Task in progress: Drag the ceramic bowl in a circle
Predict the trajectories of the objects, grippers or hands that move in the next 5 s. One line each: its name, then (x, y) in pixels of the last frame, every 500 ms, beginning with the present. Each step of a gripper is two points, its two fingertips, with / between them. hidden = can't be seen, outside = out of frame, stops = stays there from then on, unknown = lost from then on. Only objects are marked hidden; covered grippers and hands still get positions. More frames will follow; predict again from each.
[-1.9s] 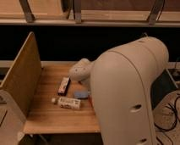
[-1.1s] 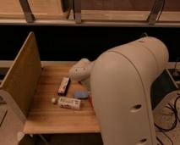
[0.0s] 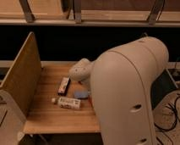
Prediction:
orange ceramic bowl: (103, 98) (103, 98) (103, 98) (103, 98) (103, 98) (103, 98) (103, 98) (103, 98) (102, 99) (102, 100) (110, 104)
robot's right gripper: (99, 111)/(118, 100) (100, 105)/(119, 96) (107, 94)/(127, 87) (108, 93)/(128, 86) (113, 93)/(131, 88) (113, 93)/(131, 88) (107, 96)/(125, 90) (106, 99)/(122, 95) (108, 100)/(116, 98) (111, 100)/(114, 99) (120, 103)/(123, 102)

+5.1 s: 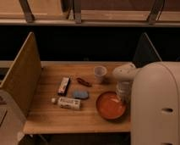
orange ceramic bowl: (111, 105) (108, 103) (100, 101) (109, 108) (115, 105) (108, 98) (97, 97) (102, 101) (111, 104) (105, 99) (99, 98)
blue sponge: (80, 95) (80, 95) (80, 95) (80, 95) (80, 95) (80, 94) (77, 93) stops
robot's right gripper: (121, 103)/(124, 102) (117, 100)/(120, 99) (109, 98)/(112, 97) (120, 107)/(123, 106) (123, 100)/(126, 99) (113, 94)/(116, 93) (106, 95)/(109, 93) (112, 100)/(115, 98) (120, 100)/(123, 98) (112, 93)/(115, 91) (105, 93)/(108, 91)

